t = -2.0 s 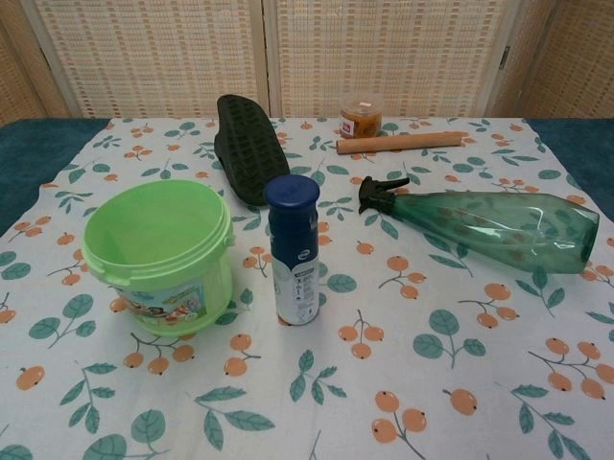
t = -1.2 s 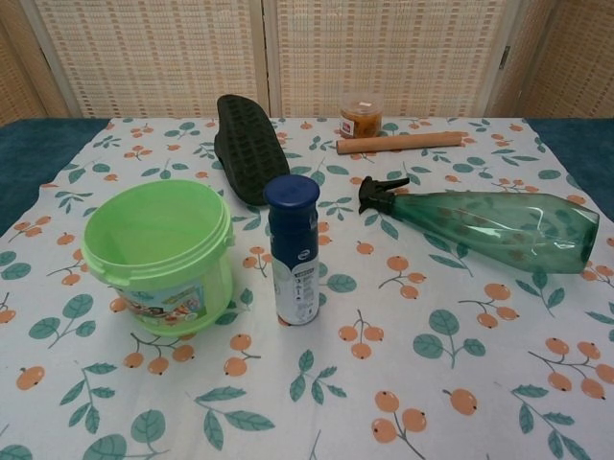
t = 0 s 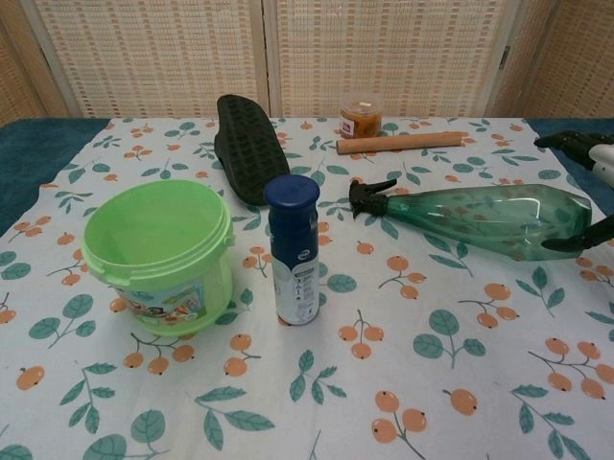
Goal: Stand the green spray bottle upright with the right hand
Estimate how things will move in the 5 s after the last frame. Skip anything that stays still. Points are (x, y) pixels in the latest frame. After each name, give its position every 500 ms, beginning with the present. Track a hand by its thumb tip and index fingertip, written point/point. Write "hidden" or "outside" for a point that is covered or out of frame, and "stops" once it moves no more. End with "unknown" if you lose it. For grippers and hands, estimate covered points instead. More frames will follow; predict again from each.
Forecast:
green spray bottle: (488, 217) (488, 207) (480, 202) (472, 199) (472, 199) (472, 199) (472, 199) (473, 201) (475, 204) (478, 204) (493, 204)
right robot hand: (542, 243)/(535, 143) (576, 223)/(558, 126) (571, 216)/(551, 122) (533, 216)/(506, 129) (468, 216)/(442, 149) (397, 216)/(383, 168) (398, 223)/(392, 178) (399, 228)/(396, 190) (397, 232)/(401, 200) (397, 231)/(404, 197) (403, 218)/(413, 186)

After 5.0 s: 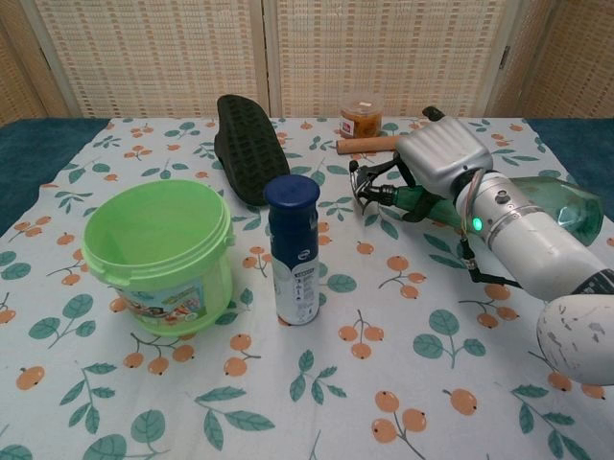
green spray bottle: (493, 204) (488, 201) (455, 171) (445, 139) (429, 121) (435, 156) (429, 165) (426, 166) (431, 164) (440, 161) (434, 161)
right robot hand: (403, 218)/(413, 186) (398, 208)/(410, 175) (385, 156)/(404, 121) (386, 104)/(410, 65) (393, 59)/(414, 19) (425, 84)/(448, 41) (415, 101)/(436, 57) (413, 107)/(433, 61) (423, 112)/(429, 77) (440, 120)/(437, 77) (429, 134)/(425, 77)

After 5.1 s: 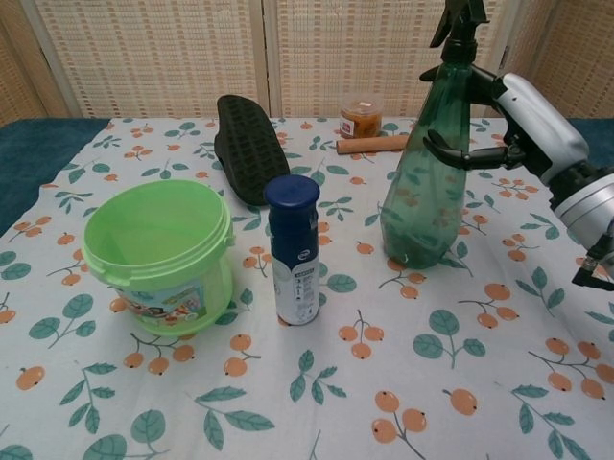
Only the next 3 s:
right robot hand: (425, 137)/(421, 78) (429, 150)/(432, 64) (434, 160)/(439, 65) (438, 172)/(440, 73) (457, 192)/(463, 75) (481, 195)/(480, 85) outside

